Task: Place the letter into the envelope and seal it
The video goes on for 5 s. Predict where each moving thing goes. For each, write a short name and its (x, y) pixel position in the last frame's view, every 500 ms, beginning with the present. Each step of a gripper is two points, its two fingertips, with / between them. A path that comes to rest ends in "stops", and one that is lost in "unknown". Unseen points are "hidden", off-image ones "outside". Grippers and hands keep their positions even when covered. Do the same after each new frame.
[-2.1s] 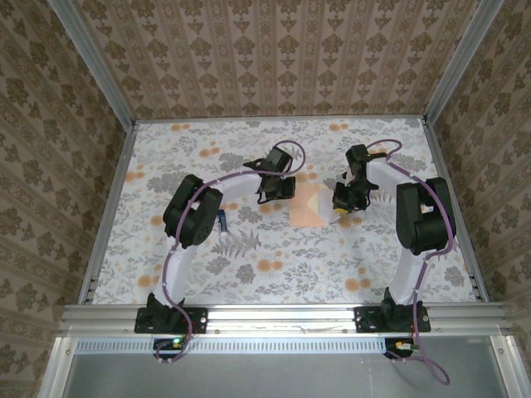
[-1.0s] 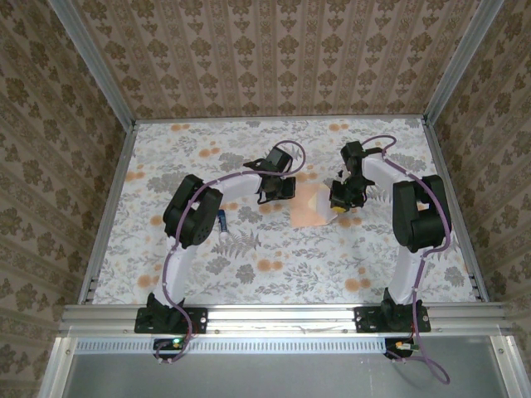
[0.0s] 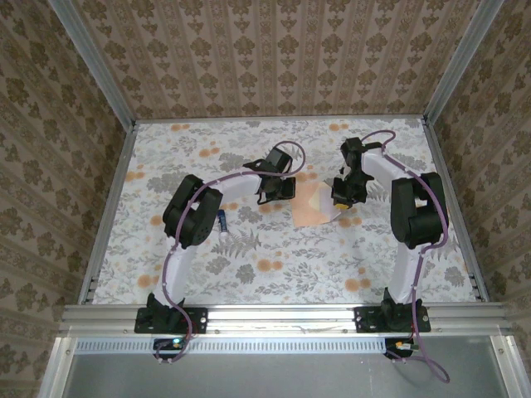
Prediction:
peach envelope: (316, 204) (315, 204) (315, 204) (314, 205) (311, 206) (307, 208) (303, 209) (300, 210) stops
white folded letter: (331, 201) (328, 201) (326, 201) (323, 201) (319, 202) (316, 202) (313, 203) (310, 203) stops
robot's left gripper: (291, 196)/(291, 196) (291, 196)/(291, 196) (291, 196)/(291, 196) (291, 196)/(291, 196) (291, 196)/(291, 196) (282, 202)/(283, 202) (281, 204)/(281, 204) (287, 200)/(288, 200) (287, 199)/(287, 199) (269, 194)/(270, 194) (270, 213)/(270, 213)
robot's right gripper: (338, 207)/(339, 207) (334, 207)/(334, 208) (333, 207)/(334, 208) (328, 206)/(329, 206) (325, 211)/(325, 212) (322, 207)/(323, 207) (319, 208)/(319, 208) (314, 207)/(315, 207) (312, 209)/(312, 209) stops

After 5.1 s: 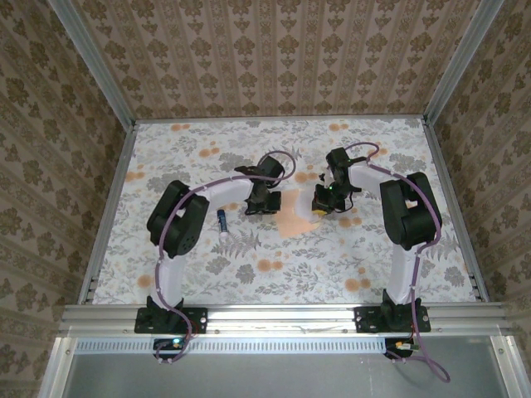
peach envelope: (298, 212) (302, 211) (303, 211) (304, 209) (305, 208) stops
robot's left gripper: (271, 212)/(271, 212) (277, 206)/(277, 206) (278, 205)/(278, 205) (278, 206)/(279, 205) (279, 204)/(280, 204) (280, 204)/(280, 204) stops
robot's right gripper: (314, 212)/(314, 212) (314, 213)/(314, 213) (311, 212)/(312, 212) (306, 209)/(306, 209) (307, 209)/(308, 209) (309, 204)/(314, 206) (311, 203)/(311, 203) (311, 204)/(311, 204) (308, 204)/(309, 204) (312, 202)/(315, 203) (319, 197)/(323, 199)

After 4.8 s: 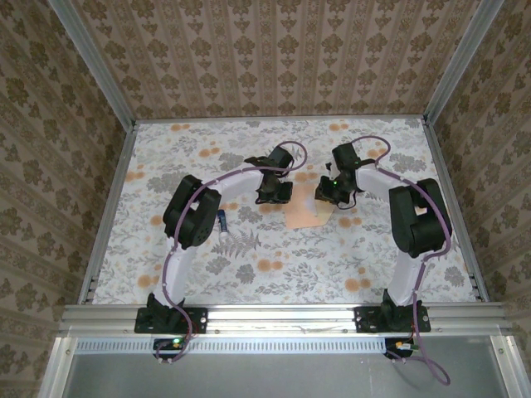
robot's left gripper: (283, 201)/(283, 201) (282, 201)/(283, 201) (283, 201)/(283, 201) (283, 201)/(284, 201) (281, 189)/(283, 190) (245, 161)/(272, 162) (197, 182)/(227, 178) (197, 216)/(225, 211) (212, 223)/(233, 219) (215, 228)/(229, 225) (218, 227)/(227, 225)
robot's right gripper: (318, 198)/(321, 199) (320, 199)/(322, 200) (317, 210)/(318, 211) (316, 210)/(317, 211) (324, 195)/(328, 197) (319, 181)/(345, 189) (324, 171)/(350, 180) (306, 182)/(330, 187) (286, 194)/(308, 197) stops

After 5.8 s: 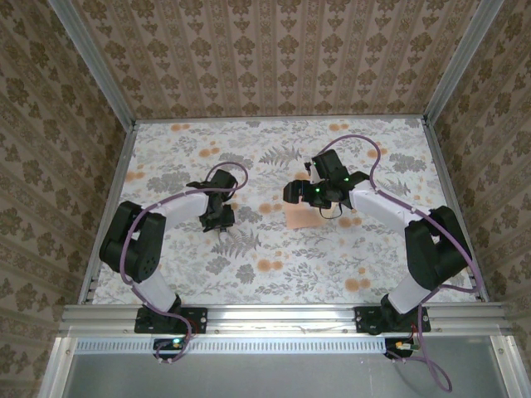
blue and white glue stick: (222, 224) (221, 223) (221, 222) (221, 222) (236, 208) (252, 199) (261, 198) (270, 197) stops
blue glue stick cap: hidden hidden hidden hidden (251, 187) (256, 186) (266, 186) (275, 186) stops
robot's left gripper: (217, 225)/(225, 224) (216, 224)/(224, 223) (216, 223)/(225, 222) (218, 222)/(223, 221) (231, 212)/(236, 212) (266, 192)/(270, 195) (273, 191)/(276, 193) stops
robot's right gripper: (286, 197)/(307, 200) (286, 197)/(307, 200) (287, 198)/(307, 201) (287, 197)/(308, 201) (296, 188)/(315, 193) (297, 173)/(310, 179) (283, 177)/(294, 181) (277, 180)/(286, 183) (277, 182)/(283, 184) (275, 180)/(281, 182) (276, 180)/(279, 182)

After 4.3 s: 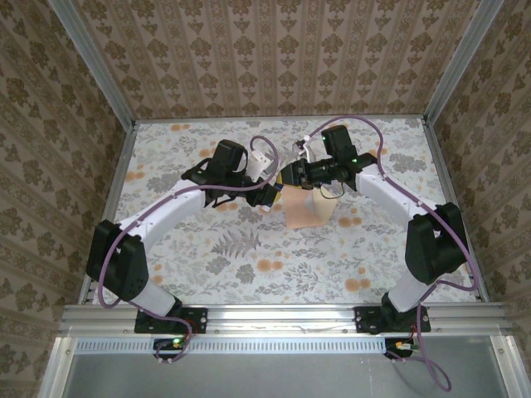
blue and white glue stick: (272, 197) (273, 197) (273, 196) (275, 195) (273, 201) (268, 207) (264, 210) (262, 211) stops
blue glue stick cap: (278, 186) (279, 186) (279, 185) (283, 181) (289, 177) hidden hidden hidden hidden hidden hidden
robot's left gripper: (275, 192)/(278, 195) (275, 193)/(279, 196) (274, 192)/(278, 195) (277, 189)/(280, 192) (275, 200)/(278, 203) (272, 203)/(275, 206) (266, 207)/(269, 209) stops
robot's right gripper: (277, 181)/(282, 183) (275, 181)/(279, 182) (277, 179)/(280, 181) (281, 175)/(284, 176) (292, 164)/(296, 166) (311, 167)/(316, 169) (340, 198)/(346, 199) (347, 201)/(353, 203) (345, 205)/(350, 207) (342, 208)/(348, 210) (341, 208)/(350, 211)

